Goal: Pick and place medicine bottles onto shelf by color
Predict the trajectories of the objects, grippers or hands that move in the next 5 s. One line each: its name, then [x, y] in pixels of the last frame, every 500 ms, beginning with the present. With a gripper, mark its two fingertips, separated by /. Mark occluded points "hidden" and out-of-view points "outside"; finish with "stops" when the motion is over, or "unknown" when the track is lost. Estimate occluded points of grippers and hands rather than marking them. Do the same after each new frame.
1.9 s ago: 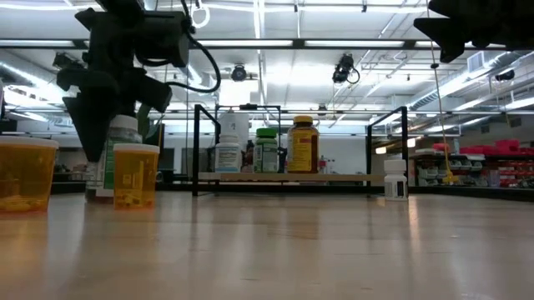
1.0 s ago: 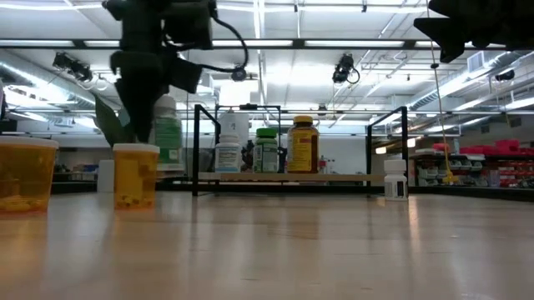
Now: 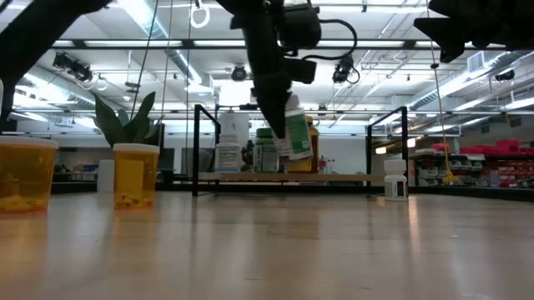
clear bottle with green label and white cap: [291, 131] [301, 138] [306, 143] [306, 144] [306, 144] [303, 144] [300, 144] [307, 142] [300, 142] [301, 144] [305, 145]
robot's left gripper: [279, 135]/[281, 137] [291, 142]/[296, 147] [291, 145]/[296, 150] [292, 145]/[296, 151] [291, 146]/[294, 152] [289, 145]/[290, 152] [287, 144]/[290, 152] [293, 142]/[293, 149] [286, 143]/[285, 150] [287, 142]/[286, 150] [286, 143]/[289, 149]

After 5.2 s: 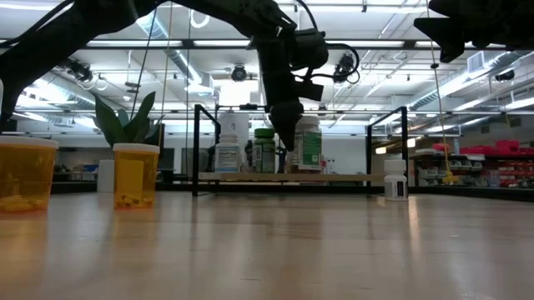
robot's left gripper: [286, 143]/[289, 148] [284, 121]/[286, 125] [283, 86]/[284, 87] [242, 49]/[238, 43] [240, 41]/[236, 38] [195, 75]/[191, 74] [102, 77]/[91, 69] outside outside outside outside

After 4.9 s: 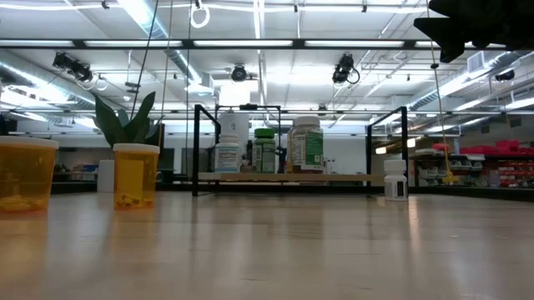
white bottle with purple label: hidden [2, 117] [39, 111] [130, 118] [209, 119] [287, 100] [318, 122] [316, 148] [307, 150] [298, 155] [294, 157]
robot's left gripper: outside outside [46, 87]/[34, 58] [145, 98]/[139, 69] [209, 96]/[207, 75] [280, 81]/[280, 69] [307, 108]/[308, 103] [308, 126]/[305, 123] [301, 128]/[294, 126] [295, 129]/[283, 127] [298, 139]/[284, 138]
robot's right gripper: [427, 8]/[413, 25] [427, 8]/[413, 25] [427, 8]/[413, 25] [427, 8]/[413, 25] [427, 8]/[413, 25] [427, 8]/[413, 25] [427, 8]/[413, 25] [427, 7]/[413, 25] outside/[414, 6] [384, 34]/[379, 47] [381, 46]/[376, 59]

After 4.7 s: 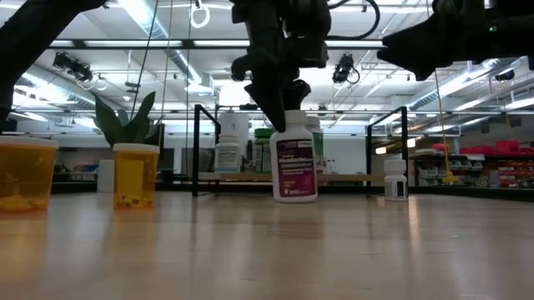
white bottle with purple label: [294, 157] [294, 157] [294, 158] [295, 158] [295, 158] [295, 158] [297, 158] [303, 158] [303, 158] [312, 155] [328, 141]
robot's left gripper: [293, 135]/[280, 134] [295, 136]/[279, 133] [287, 99]/[278, 95] [261, 60]/[254, 53] [229, 49]/[222, 41] [194, 66]/[190, 59] [180, 66]/[175, 58] [168, 56]/[164, 46] [166, 61]/[162, 49] stops
robot's right gripper: [381, 44]/[376, 57] [381, 55]/[376, 68] [358, 71]/[355, 85] [324, 73]/[324, 85] [306, 73]/[307, 87] [281, 84]/[282, 96] [281, 113]/[280, 123] [288, 110]/[285, 124] [295, 118]/[289, 128] [302, 126]/[297, 131] [319, 107]/[314, 115]

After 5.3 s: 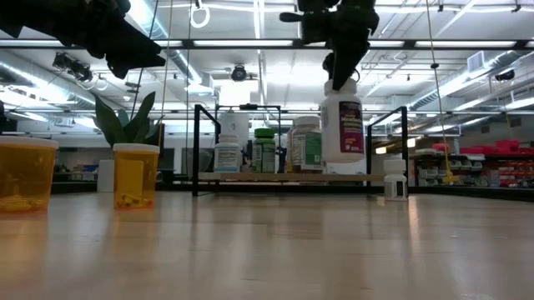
white bottle with purple label: [342, 122] [349, 127] [344, 133] [337, 140] [335, 145] stops
robot's left gripper: [165, 62]/[162, 52] [165, 62]/[162, 52] [166, 62]/[162, 52] [165, 63]/[161, 53] [165, 63]/[161, 53] [165, 63]/[161, 53] [165, 63]/[162, 52] [163, 68]/[159, 59] [154, 62]/[151, 54] stops
robot's right gripper: [335, 89]/[331, 99] [344, 102]/[345, 107] [337, 121]/[340, 123] [325, 121]/[329, 124] [326, 126]/[330, 128] [327, 126]/[332, 129] [322, 94]/[328, 97] [306, 54]/[311, 64] [265, 29]/[269, 43] [222, 26]/[229, 43] [175, 39]/[187, 58]

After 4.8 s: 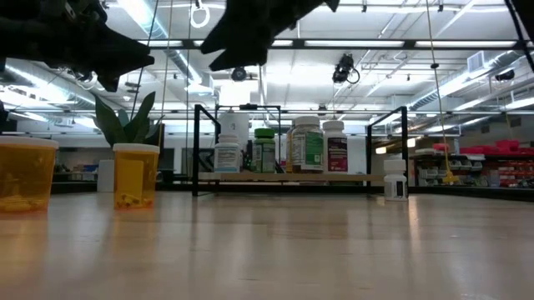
robot's left gripper: [154, 61]/[151, 52] [154, 61]/[151, 52] [155, 61]/[151, 52] [155, 62]/[151, 52] [155, 64]/[151, 55] [156, 72]/[153, 63] stops
robot's right gripper: [202, 50]/[211, 68] [168, 38]/[180, 58] [157, 51]/[170, 70] [152, 68]/[165, 86] [124, 112]/[139, 120] [113, 134]/[132, 138] [122, 147]/[139, 149] [127, 160]/[144, 162] [121, 163]/[141, 167] [113, 176]/[135, 179] [119, 177]/[137, 180]

